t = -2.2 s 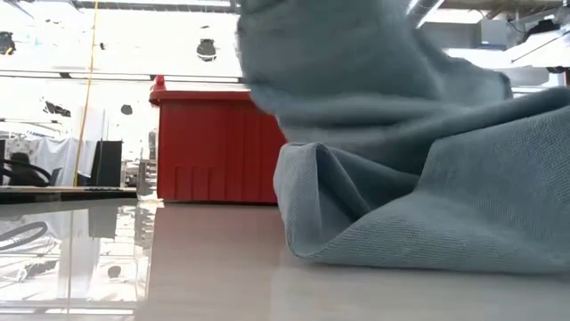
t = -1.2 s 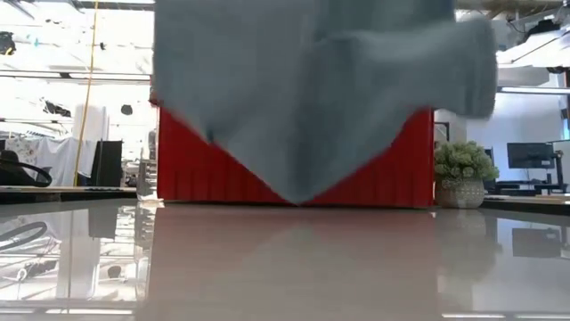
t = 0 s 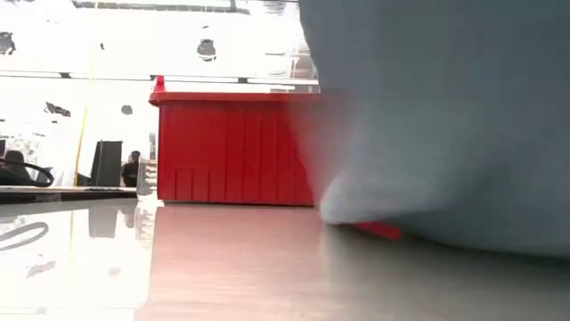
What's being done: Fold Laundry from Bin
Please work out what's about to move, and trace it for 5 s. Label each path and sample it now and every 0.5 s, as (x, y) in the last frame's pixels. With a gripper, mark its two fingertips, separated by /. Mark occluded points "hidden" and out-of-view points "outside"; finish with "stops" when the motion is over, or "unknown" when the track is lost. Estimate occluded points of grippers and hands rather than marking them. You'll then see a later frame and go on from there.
light blue jeans: (441, 120) (445, 116) (370, 120) (344, 122) (319, 124) (297, 125) (321, 130) (399, 153) (285, 162) stops
robot's right gripper: outside outside outside (374, 12)/(357, 45) (382, 11)/(348, 61) (384, 40)/(356, 78) outside outside outside outside outside

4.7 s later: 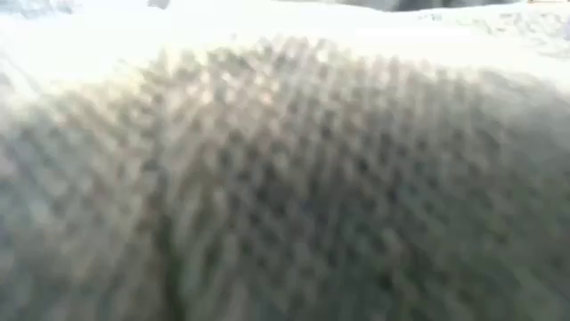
robot's left gripper: outside outside (290, 51)/(296, 46) (314, 106)/(332, 92) (337, 105)/(353, 94) outside outside outside outside outside outside

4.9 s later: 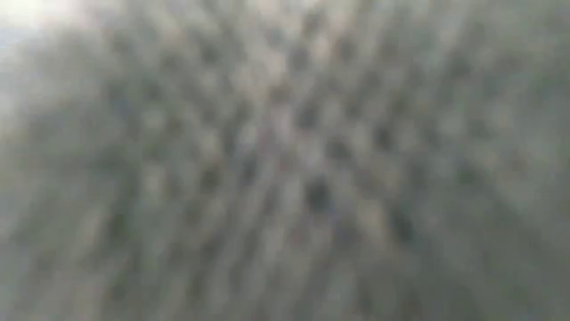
light blue jeans: (285, 160) (289, 165) (289, 165) (289, 165) (289, 165) (289, 165) (287, 162) (285, 160) (281, 139) (269, 149) (265, 154)
robot's left gripper: outside outside (338, 40)/outside (350, 42)/(371, 10) (357, 54)/(374, 26) outside outside outside outside outside outside

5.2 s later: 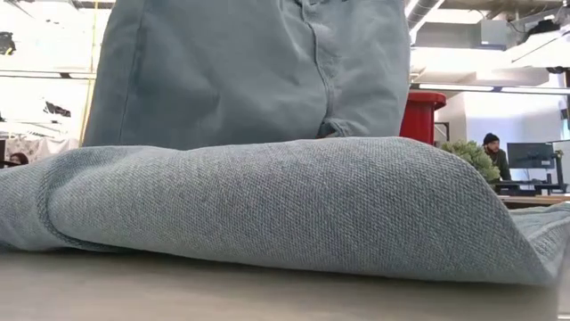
light blue jeans: (267, 153) (264, 155) (266, 157) (263, 155) (266, 157) (269, 158) (271, 156) (274, 158) (278, 159) (281, 160) (284, 160)
robot's right gripper: outside outside outside outside outside outside outside outside/(324, 0) (336, 5)/(337, 7) outside outside

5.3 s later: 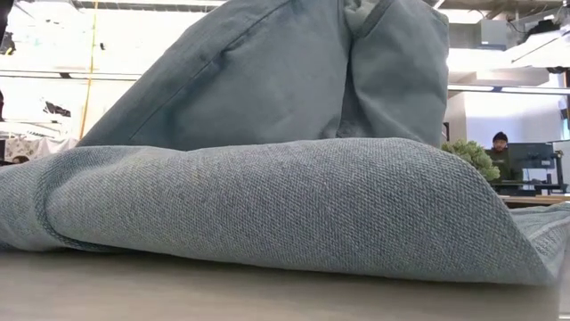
light blue jeans: (286, 160) (289, 160) (288, 160) (288, 160) (282, 159) (313, 129) (338, 126) (348, 128) (346, 128) (336, 133) (340, 132)
robot's right gripper: outside outside/(339, 0) outside/(339, 2) outside/(335, 17) outside outside outside outside outside outside outside

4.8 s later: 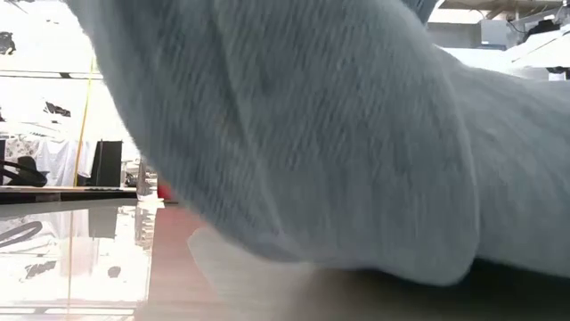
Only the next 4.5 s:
light blue jeans: (330, 136) (355, 127) (311, 132) (301, 126) (305, 117) (290, 113) (247, 118) (204, 123) (186, 126) (208, 120)

